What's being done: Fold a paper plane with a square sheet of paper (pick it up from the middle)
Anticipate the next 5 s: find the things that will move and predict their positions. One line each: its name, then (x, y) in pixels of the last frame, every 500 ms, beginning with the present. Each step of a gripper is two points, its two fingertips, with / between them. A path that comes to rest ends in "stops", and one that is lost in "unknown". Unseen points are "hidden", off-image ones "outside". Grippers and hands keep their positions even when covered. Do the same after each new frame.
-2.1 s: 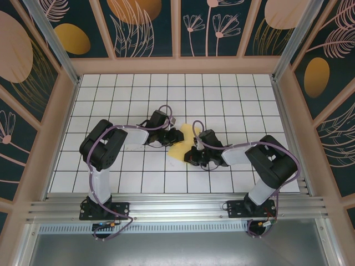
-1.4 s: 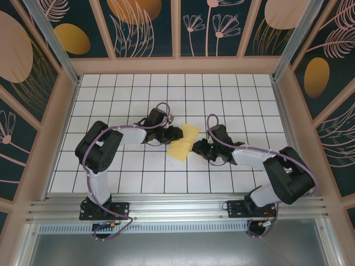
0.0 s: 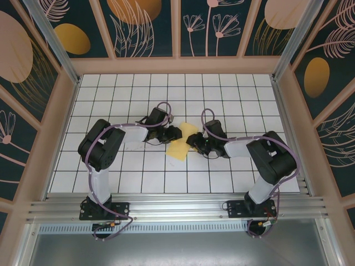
robot's right gripper: (187, 142)/(191, 146) (187, 140)/(191, 144) (187, 139)/(192, 144) (186, 139)/(190, 143) (186, 139)/(191, 144) (185, 140)/(190, 145) (184, 139)/(188, 144) (183, 139)/(188, 145) (186, 140)/(191, 145) (187, 134)/(192, 139) (186, 135)/(190, 140)

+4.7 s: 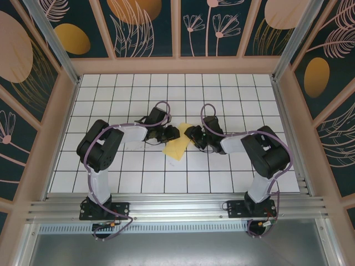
yellow sheet of paper: (180, 141) (180, 141) (180, 141) (180, 140) (195, 125) (201, 142) (184, 139) stops
robot's left gripper: (175, 138)/(179, 136) (175, 138)/(179, 136) (175, 138)/(179, 136) (174, 134)/(180, 132) (151, 122)/(161, 119) (125, 127)/(138, 120) (121, 132)/(134, 125) (160, 130)/(166, 128) (178, 129)/(182, 127) (177, 133)/(181, 132) (176, 135)/(181, 133)
robot's right gripper: (186, 133)/(190, 138) (183, 138)/(187, 142) (182, 142)/(184, 144) (183, 142)/(183, 143) (199, 121)/(199, 121) (199, 139)/(199, 139) (171, 140)/(177, 140) (204, 129)/(210, 133) (195, 140)/(200, 143) (191, 142)/(195, 144) (191, 143)/(195, 146)

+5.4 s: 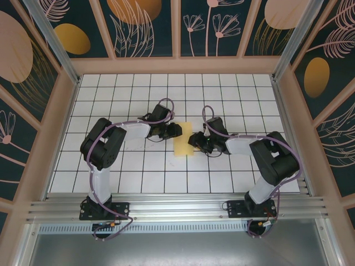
robot's left gripper: (176, 135)/(181, 133) (176, 135)/(181, 133) (176, 135)/(181, 133) (176, 135)/(181, 134) (175, 132)/(182, 131) (171, 139)/(179, 140) (178, 149)/(187, 156) (166, 140)/(180, 149) (153, 132)/(173, 139) (166, 138)/(180, 147) (170, 147)/(181, 160)
robot's right gripper: (189, 142)/(194, 145) (189, 139)/(193, 143) (187, 136)/(191, 140) (186, 137)/(190, 140) (187, 139)/(189, 140) (187, 142)/(188, 142) stops

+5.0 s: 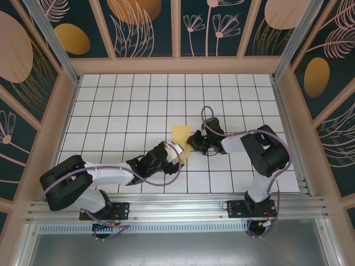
robot's left gripper: (170, 147)/(182, 160) (179, 147)/(188, 159) (180, 147)/(186, 155) (183, 149)/(183, 150) (185, 152)/(185, 152) (187, 153)/(187, 153) (185, 151)/(185, 152) (182, 147)/(182, 147) (180, 147)/(181, 148) stops
robot's right gripper: (187, 143)/(187, 143) (187, 143)/(187, 143) (187, 143)/(187, 143) (186, 142)/(187, 143) (192, 135)/(196, 138) (187, 127)/(188, 127) (186, 132)/(187, 133) stops

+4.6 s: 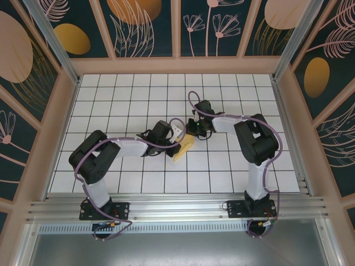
robot's right gripper: (186, 132)/(187, 133) (186, 132)/(187, 133) (186, 132)/(187, 133) (186, 132)/(187, 133) (186, 132)/(186, 132) (187, 132)/(189, 133) (191, 138)/(191, 138) (184, 143)/(184, 143) (185, 146)/(185, 147) (185, 147)/(185, 147) (186, 143)/(186, 144)

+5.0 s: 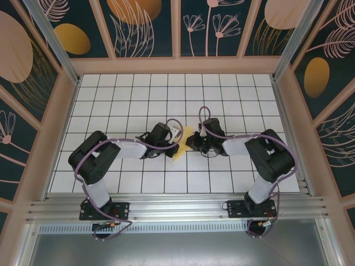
robot's left gripper: (177, 147)/(177, 147) (177, 147)/(177, 147) (177, 147)/(177, 147) (177, 147)/(177, 147) (177, 147)/(177, 147) (173, 145)/(177, 147) (180, 139)/(183, 139) (183, 153)/(185, 153) (180, 153)/(183, 153) (178, 154)/(181, 154) (177, 156)/(180, 156)

